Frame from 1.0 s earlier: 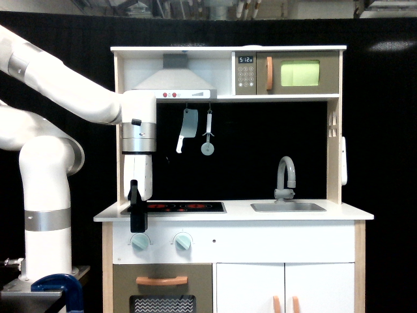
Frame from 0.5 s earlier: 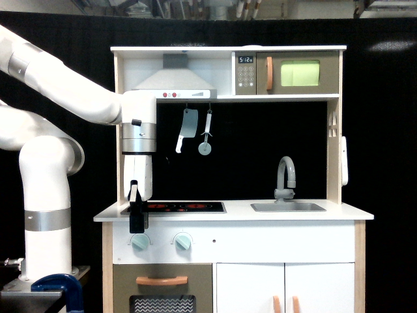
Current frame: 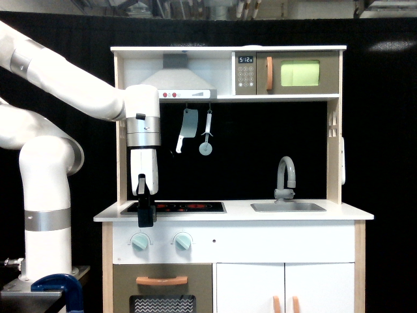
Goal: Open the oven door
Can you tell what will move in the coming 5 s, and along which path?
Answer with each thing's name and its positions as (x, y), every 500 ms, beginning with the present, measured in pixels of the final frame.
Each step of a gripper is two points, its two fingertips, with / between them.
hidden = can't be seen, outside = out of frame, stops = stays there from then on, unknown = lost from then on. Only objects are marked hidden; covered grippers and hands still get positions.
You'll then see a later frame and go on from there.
gripper: (152, 217)/(146, 224) (177, 206)/(182, 211) (216, 185)/(238, 189) (242, 170)/(275, 174) (249, 163)/(284, 168) (249, 160)/(284, 164) (249, 144)/(284, 147) (254, 116)/(288, 118) (256, 97)/(288, 99) (258, 84)/(289, 86) (256, 74)/(286, 76)

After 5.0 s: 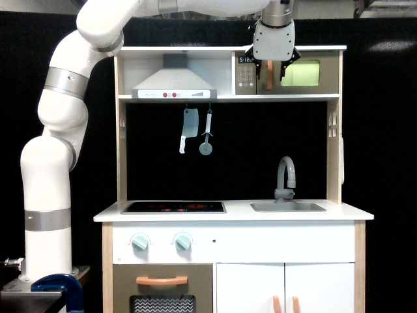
brown microwave door: (298, 73) (298, 73) (298, 73) (301, 73) (303, 72) (306, 71) stops
toy pizza cutter: (207, 133) (208, 133) (214, 133) (216, 133) (212, 133) (210, 133) (212, 133) (214, 133) (216, 133) (215, 133) (210, 133)
gripper: (256, 74)/(286, 76) (256, 73)/(285, 75) (267, 76)/(275, 77) (275, 77)/(275, 77) (280, 75)/(280, 75) (286, 75)/(286, 75) (294, 76)/(294, 76) (300, 76)/(300, 76) (289, 72)/(313, 74) (284, 71)/(317, 73) (282, 73)/(316, 74)

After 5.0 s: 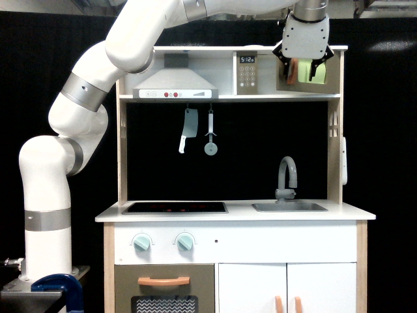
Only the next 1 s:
gripper: (282, 73)/(316, 74) (272, 74)/(306, 76) (252, 79)/(288, 82)

